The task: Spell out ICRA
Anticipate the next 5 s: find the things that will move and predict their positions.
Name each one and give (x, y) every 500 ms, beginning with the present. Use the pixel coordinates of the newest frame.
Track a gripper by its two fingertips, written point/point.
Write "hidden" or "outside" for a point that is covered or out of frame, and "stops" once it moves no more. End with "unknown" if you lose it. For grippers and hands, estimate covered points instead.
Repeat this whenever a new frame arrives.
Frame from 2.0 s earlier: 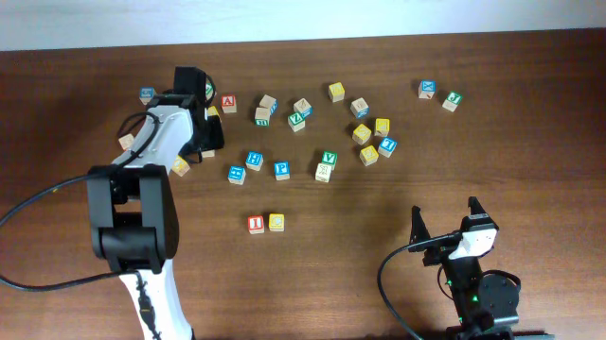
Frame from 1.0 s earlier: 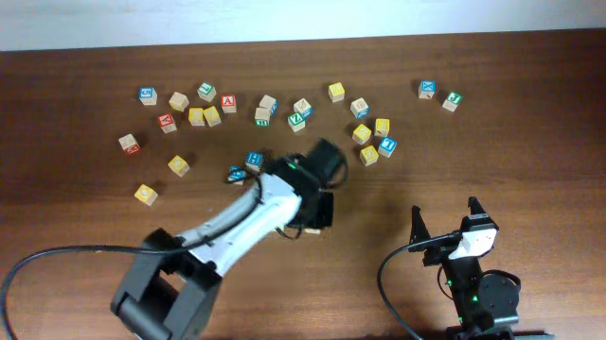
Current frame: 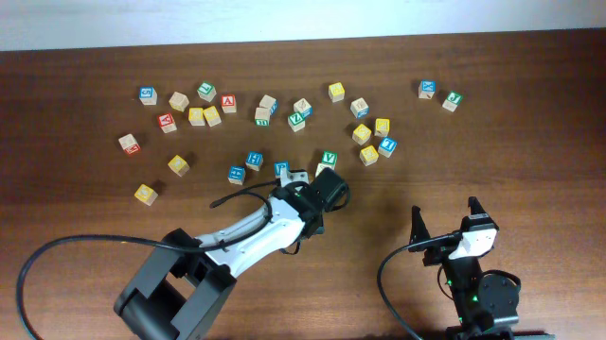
red letter A block: (228, 104) (228, 104) (228, 104) (228, 104) hidden hidden hidden hidden hidden (315, 216) (315, 216)
robot's left gripper: (287, 220)/(300, 219) (288, 178)/(304, 175) (213, 64)/(243, 62) (215, 94)/(240, 93) (224, 102)/(235, 101) (245, 112)/(254, 112) (321, 216)/(329, 217) (309, 214)/(322, 214) (304, 205)/(320, 204) (250, 175)/(272, 167) (178, 205)/(219, 176)

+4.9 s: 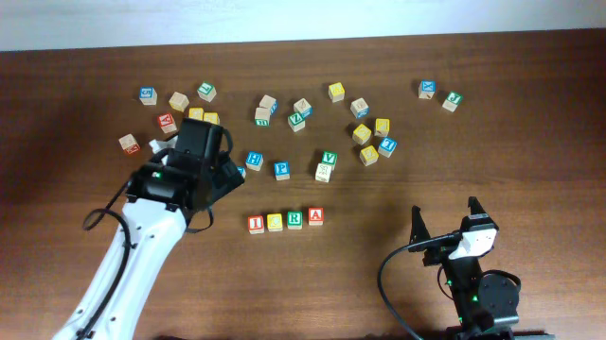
robot's left gripper: (184, 203)/(226, 175) (186, 211)/(226, 181) (180, 219)/(224, 194) (180, 225)/(225, 201) (180, 226)/(225, 202) (205, 216)/(205, 216) (231, 230)/(231, 230) (239, 232)/(239, 232) (253, 229)/(253, 229) stops
robot's right gripper: (415, 207)/(463, 201) (415, 207)/(463, 201) (415, 207)/(463, 201) (411, 260)/(439, 208) (407, 203)/(452, 170) (355, 196)/(366, 196) (341, 204)/(341, 204) (333, 215)/(333, 215) (328, 216)/(329, 216) (314, 221)/(314, 221) (315, 224)/(315, 224)

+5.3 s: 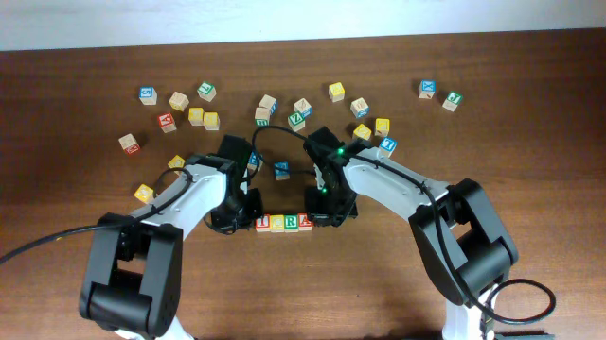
robot's left gripper: (250, 226)/(250, 226) (234, 196)/(234, 196) (261, 206)/(261, 206) (262, 211)/(262, 211) (263, 211)/(263, 211) (230, 215)/(230, 215) (247, 227)/(247, 227) (251, 227)/(251, 227) (227, 217)/(227, 217) (163, 264)/(214, 247) (163, 272)/(213, 252)
robot's right gripper: (316, 225)/(316, 225) (345, 207)/(346, 207) (350, 199)/(350, 199) (350, 199)/(350, 199) (350, 199)/(350, 199) (336, 201)/(337, 201) (313, 217)/(313, 217) (314, 218)/(314, 218) (356, 209)/(356, 209) (378, 258)/(434, 257) (359, 243)/(414, 240)

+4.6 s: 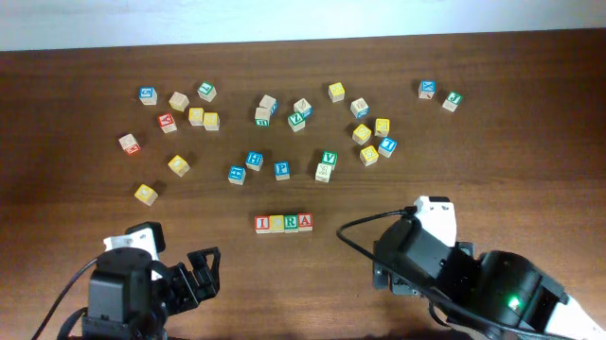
robot's left gripper: (163, 272)/(213, 254) (163, 272)/(213, 252) (163, 272)/(213, 253) (163, 273)/(213, 253) (163, 273)/(213, 253) (163, 273)/(213, 253) (163, 273)/(213, 253) (163, 273)/(213, 253) (163, 293)/(213, 273) (150, 253)/(204, 251) (160, 220)/(209, 220)
robot's right gripper: (379, 255)/(435, 255) (359, 243)/(414, 240) (370, 193)/(417, 188) (391, 217)/(431, 205) (408, 211)/(454, 200) (418, 207)/(466, 201) stops

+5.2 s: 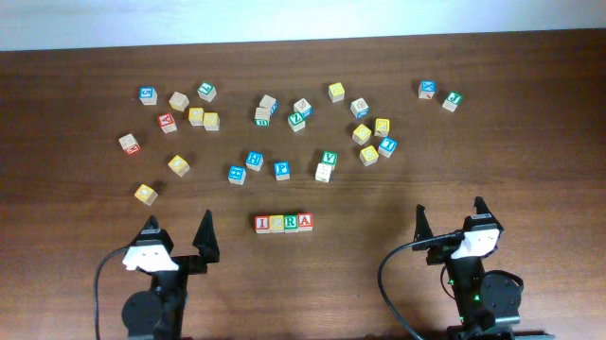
robot's left gripper: (155, 218)/(203, 213) (146, 218)/(198, 214) (140, 221)/(191, 213) stops

